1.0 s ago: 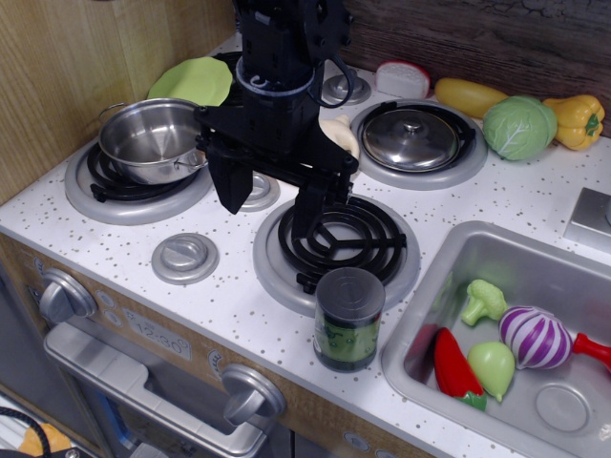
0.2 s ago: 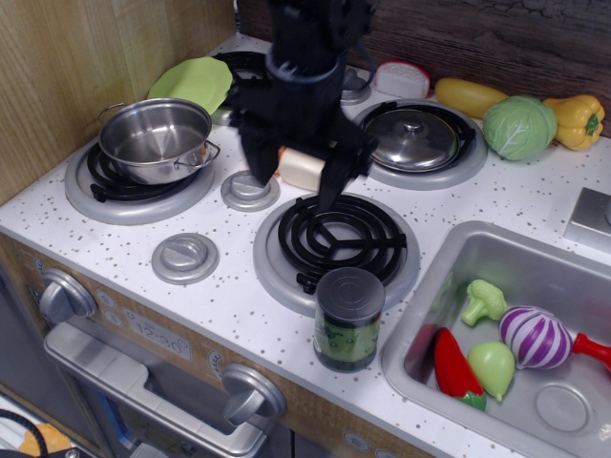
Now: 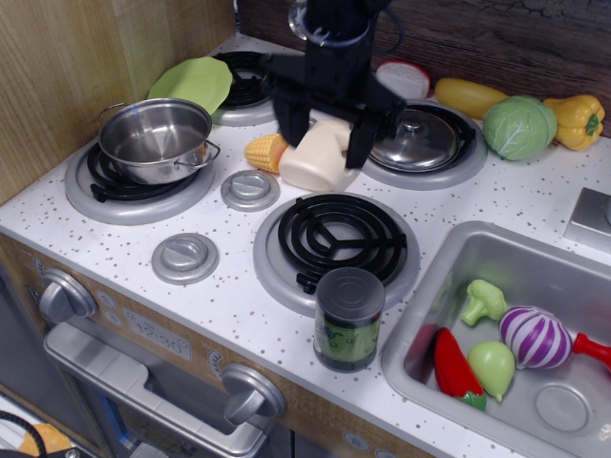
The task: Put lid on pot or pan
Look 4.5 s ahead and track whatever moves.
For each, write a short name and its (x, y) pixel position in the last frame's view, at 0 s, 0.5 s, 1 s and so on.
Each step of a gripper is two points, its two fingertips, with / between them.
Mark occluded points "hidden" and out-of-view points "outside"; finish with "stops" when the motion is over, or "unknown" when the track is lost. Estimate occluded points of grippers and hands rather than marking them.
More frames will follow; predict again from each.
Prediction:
steel pot lid: (411, 139) (411, 139) (411, 139) (411, 139) (411, 139) (407, 143) (401, 149) (332, 109) (224, 78) (169, 85)
yellow toy corn piece: (266, 153) (266, 153) (266, 153) (266, 153) (266, 153) (261, 151) (253, 148) stops
black robot gripper: (293, 146)/(354, 169) (344, 130)/(402, 148) (368, 133)/(424, 150) (383, 125)/(436, 140) (393, 125)/(440, 136) (395, 134)/(425, 142) (392, 138)/(415, 144) (324, 98)/(347, 104) (215, 69)/(239, 74) (158, 73)/(180, 79)

